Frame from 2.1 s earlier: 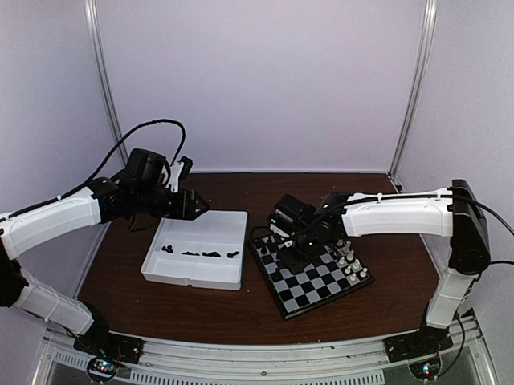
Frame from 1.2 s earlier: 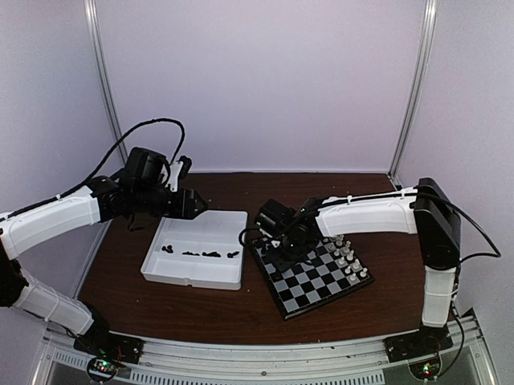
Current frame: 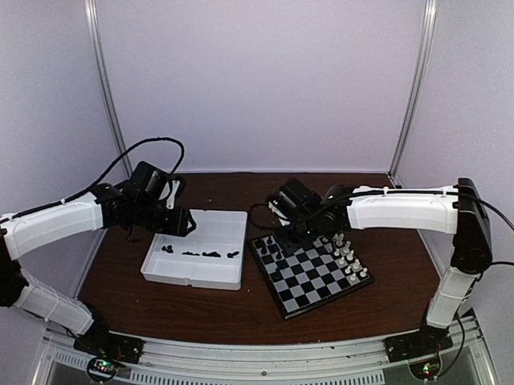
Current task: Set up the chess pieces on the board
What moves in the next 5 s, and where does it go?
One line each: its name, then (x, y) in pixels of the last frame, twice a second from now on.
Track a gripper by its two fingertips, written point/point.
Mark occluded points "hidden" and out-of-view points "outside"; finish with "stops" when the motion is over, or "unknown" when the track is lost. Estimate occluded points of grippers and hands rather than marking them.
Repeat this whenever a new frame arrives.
black pawn: (169, 249) (169, 249) (169, 249) (171, 249) (174, 240) (185, 226) (203, 229) (208, 231) hidden hidden (248, 220)
left gripper: (196, 226)/(188, 233) (175, 245)/(164, 245) (177, 245)/(167, 249) (176, 246)/(168, 249) (176, 239)/(172, 240) (186, 224)/(183, 227) (205, 226)/(202, 231) (209, 229)/(206, 234) (209, 231)/(205, 236) (210, 225)/(201, 237) (204, 203)/(190, 216)
right gripper: (275, 238)/(286, 253) (287, 236)/(296, 248) (295, 237)/(303, 249) (295, 237)/(304, 250) (290, 235)/(300, 249) (267, 233)/(278, 247) (229, 231)/(238, 243) (209, 231)/(220, 245) (206, 233)/(212, 240) (211, 231)/(214, 236) (248, 218)/(251, 223)

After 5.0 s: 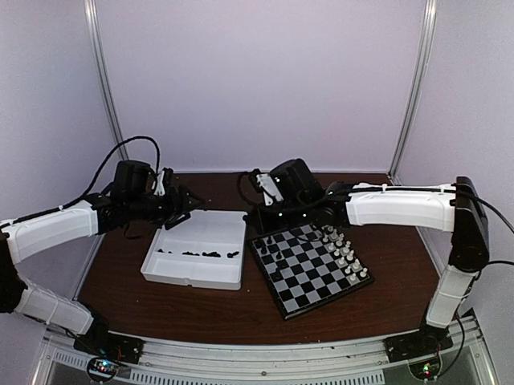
black pawn: (246, 218) hidden hidden hidden (288, 271) stops
left gripper: (205, 201)/(190, 217) (200, 208)/(188, 215) (195, 209)/(186, 215) (193, 209)/(186, 214) (194, 208)/(186, 213) (200, 217)/(191, 224) (206, 228)/(197, 235) (214, 235)/(202, 240) (221, 242)/(207, 244) (229, 249)/(215, 249) (236, 253)/(224, 254)
right gripper: (245, 217)/(248, 221) (268, 238)/(272, 243) (280, 260)/(285, 264) (284, 267)/(289, 271) (283, 266)/(290, 272) (285, 256)/(293, 263) (287, 245)/(297, 254) (293, 240)/(303, 249) (299, 235)/(309, 245) (304, 231)/(314, 242) (306, 230)/(316, 241)

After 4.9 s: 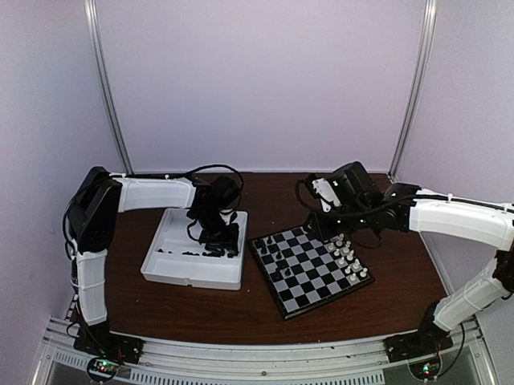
black bishop: (233, 254) (231, 253) (227, 250) (232, 249) (235, 250) (230, 246) (226, 233) (228, 224) stops
left gripper: (237, 253)/(224, 253) (232, 253)/(225, 255) (229, 247)/(225, 249) (228, 243)/(223, 243) (240, 248)/(233, 248) (233, 243)/(229, 244) (229, 230)/(224, 232) (230, 218)/(226, 222) (230, 218)/(226, 224) (229, 217)/(224, 224) (227, 215)/(221, 228)
right gripper: (306, 230)/(316, 241) (305, 230)/(316, 240) (304, 229)/(314, 240) (299, 229)/(310, 241) (298, 229)/(309, 241) (296, 229)/(308, 240) (286, 230)/(298, 241) (248, 233)/(261, 247) (227, 236)/(241, 252) (225, 225)/(238, 243) (227, 225)/(234, 233)

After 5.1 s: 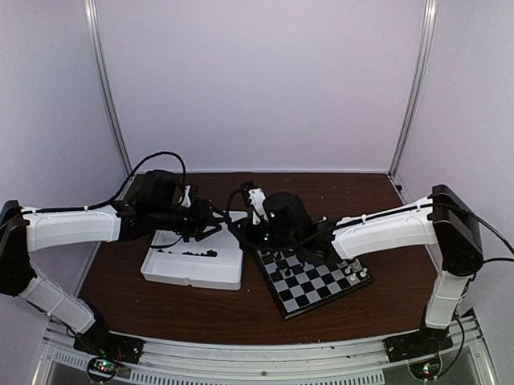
black bishop: (227, 224) (262, 220) (267, 236) hidden hidden hidden hidden hidden hidden (268, 257) (268, 257)
left gripper: (227, 214)/(221, 229) (215, 210)/(203, 218) (208, 212)/(197, 218) (204, 214)/(194, 220) (202, 216)/(193, 221) (203, 216)/(193, 221) (203, 216)/(193, 221) (202, 216)/(193, 221) (205, 226)/(195, 230) (209, 239)/(197, 240) (217, 248)/(205, 247)
right gripper: (227, 225)/(233, 232) (262, 220)/(266, 226) (266, 234)/(271, 239) (263, 245)/(268, 250) (263, 256)/(268, 260) (263, 257)/(268, 261) (263, 256)/(269, 261) (261, 255)/(269, 261) (262, 240)/(271, 250) (263, 223)/(273, 236) (267, 224)/(277, 238)

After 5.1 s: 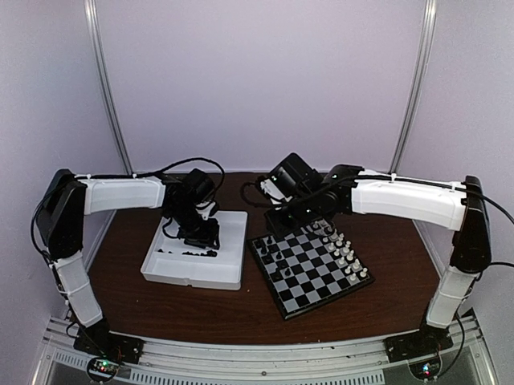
left gripper: (218, 249)/(206, 248) (219, 255)/(207, 254) (214, 250)/(205, 250) (208, 244)/(203, 245) (207, 244)/(201, 245) (209, 249)/(202, 249) (213, 248)/(205, 248) (217, 245)/(209, 247) (221, 249)/(214, 249) (226, 252)/(218, 251) (220, 246)/(214, 246)

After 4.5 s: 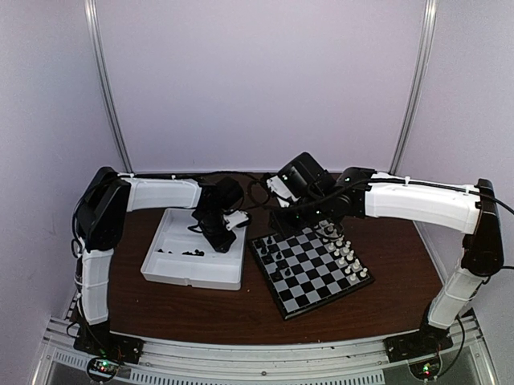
black rook: hidden hidden (189, 251) (189, 251) (189, 251) (190, 251) (191, 252) (191, 252) (192, 252) (198, 251) (201, 253)
black pawn: (199, 253) (198, 253) (198, 253) (198, 253) (198, 253) (196, 253) (195, 253) (193, 251) (192, 251) (189, 248) (187, 243)
left gripper: (226, 252)/(218, 251) (220, 246)/(214, 246) (211, 238)/(207, 239) (204, 241)/(194, 241) (197, 243)/(182, 244) (198, 246)/(185, 247) (198, 248)/(187, 249) (197, 248)/(188, 249) (196, 248)/(188, 248) (193, 244)/(186, 244) (194, 238)/(187, 238)

